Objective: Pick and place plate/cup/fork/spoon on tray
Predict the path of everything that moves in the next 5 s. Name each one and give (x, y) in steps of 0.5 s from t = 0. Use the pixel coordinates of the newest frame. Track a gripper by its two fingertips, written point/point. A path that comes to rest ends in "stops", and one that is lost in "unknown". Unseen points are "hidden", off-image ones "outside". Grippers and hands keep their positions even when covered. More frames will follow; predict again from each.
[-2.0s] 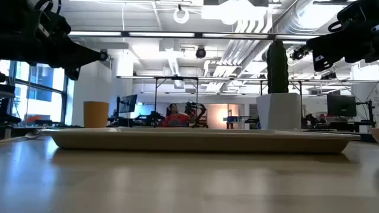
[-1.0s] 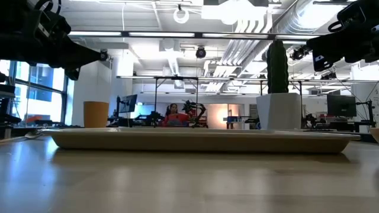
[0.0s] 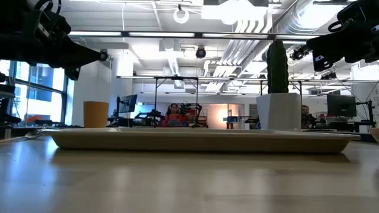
robot's left gripper: (102, 57)/(102, 57) (102, 57)/(102, 57) (104, 43)/(104, 43) (103, 29)/(103, 29) (105, 38)/(105, 38) (106, 42)/(106, 41) (116, 55)/(117, 46) (139, 55)/(140, 45) (193, 54)/(196, 43) (276, 61)/(285, 48) (350, 87)/(372, 76)
robot's right gripper: (309, 43)/(309, 43) (309, 43)/(309, 43) (303, 36)/(303, 36) (291, 66)/(291, 66) (291, 47)/(291, 47) (291, 77)/(291, 77) (279, 66)/(279, 66) (304, 65)/(304, 65) (338, 65)/(338, 65) outside outside

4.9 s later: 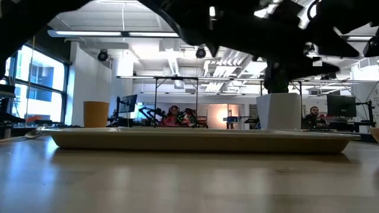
orange plate: (377, 135) (377, 135) (377, 135) (377, 135) hidden hidden (377, 141) (377, 142) (377, 142) (375, 128) (320, 104)
robot's left gripper: (342, 69)/(361, 57) (348, 101)/outside (361, 123)/outside outside outside outside (363, 122)/(366, 121) (346, 127)/(369, 117) (352, 145)/(372, 138) (356, 131)/(357, 131) (252, 87)/(252, 87)
robot's right gripper: outside outside outside outside outside outside outside outside outside outside (362, 62)/(363, 68)

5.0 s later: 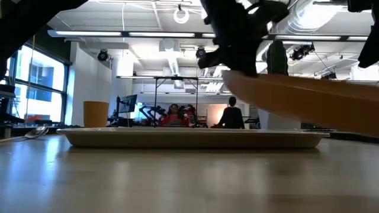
beige rectangular tray: (193, 138) (193, 138) (193, 138) (201, 138) (208, 139) (214, 139) stops
orange plate: (320, 104) (243, 98) (202, 121) (201, 123) (201, 125) (200, 126) stops
robot's left gripper: (252, 87)/(252, 87) (204, 85)/(204, 85) (169, 118)/(169, 118) (156, 128)/(156, 128) (166, 124)/(166, 124) (171, 125)/(173, 125) (169, 97)/(174, 94) (134, 71)/(139, 70) (115, 81)/(123, 81) (96, 87)/(105, 88) (95, 95)/(103, 95)
robot's right gripper: (362, 62)/(363, 68) (327, 48)/(330, 53) (306, 97)/(309, 99) (298, 123)/(298, 123) (325, 142)/(325, 142) (312, 128)/(312, 128) (277, 104)/(280, 106) (229, 100)/(240, 109) (204, 79)/(213, 85) (213, 83)/(220, 88) (217, 85)/(223, 90)

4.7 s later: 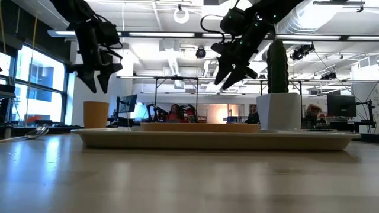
orange cup: (96, 117) (95, 116) (95, 116) (95, 116) (96, 116) (97, 117) (97, 117) (122, 103) (142, 105) (145, 114) (145, 116)
robot's left gripper: (95, 92)/(104, 92) (95, 90)/(103, 90) (91, 100)/(100, 101) (88, 102)/(97, 103) (91, 92)/(98, 93) (87, 101)/(94, 103) (87, 108)/(90, 109) (113, 87)/(113, 88) (143, 94)/(143, 94) (141, 104)/(141, 104) (139, 98)/(143, 97)
robot's right gripper: (216, 85)/(223, 89) (217, 85)/(223, 89) (217, 85)/(223, 89) (219, 87)/(225, 91) (220, 87)/(225, 91) (221, 88)/(226, 92) (222, 88)/(228, 92) (234, 73)/(241, 78) (250, 74)/(259, 77) (246, 68)/(257, 72) (242, 65)/(259, 71)

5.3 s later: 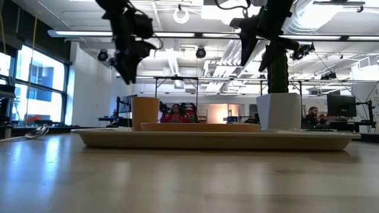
metal spoon: (26, 136) (26, 136) (26, 136) (26, 136) (34, 135) (41, 134) (55, 129) (97, 85) (132, 65) (167, 45) (194, 33)
robot's left gripper: (128, 84)/(133, 83) (86, 93)/(95, 93) (57, 112)/(69, 113) (31, 126)/(39, 128) (35, 136)/(44, 136) (35, 141)/(36, 141) (55, 127)/(55, 127) (93, 86)/(93, 86) (152, 41)/(152, 41) (184, 31)/(184, 31) (192, 34)/(192, 34)
robot's right gripper: (242, 67)/(258, 72) (232, 71)/(246, 79) (236, 92)/(250, 102) (234, 90)/(246, 101) (234, 90)/(246, 100) (234, 91)/(246, 101) (233, 90)/(246, 101) (213, 63)/(224, 79) (198, 26)/(203, 45) (197, 26)/(202, 37) (198, 22)/(200, 30)

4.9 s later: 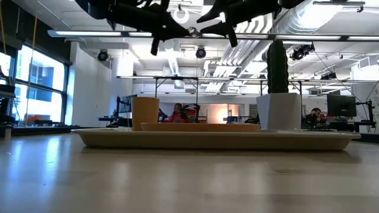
metal spoon: (192, 33) (198, 37) (205, 49) (218, 64) (245, 86) (264, 108) (264, 128) hidden hidden hidden hidden
robot's left gripper: (189, 34)/(189, 34) (195, 40)/(195, 40) (199, 39)/(199, 39) (188, 43)/(189, 40) (167, 55)/(169, 51) (164, 60)/(166, 56) (152, 72)/(155, 69) (127, 56)/(129, 52) (81, 47)/(83, 39) outside outside
robot's right gripper: (198, 22)/(200, 30) (200, 31)/(203, 39) (201, 40)/(202, 41) (215, 58)/(215, 58) (247, 86)/(247, 86) (262, 108)/(262, 108) (259, 128)/(259, 128) (258, 132)/(263, 135) (251, 101)/(259, 107) (254, 84)/(260, 91) (258, 86)/(264, 93)

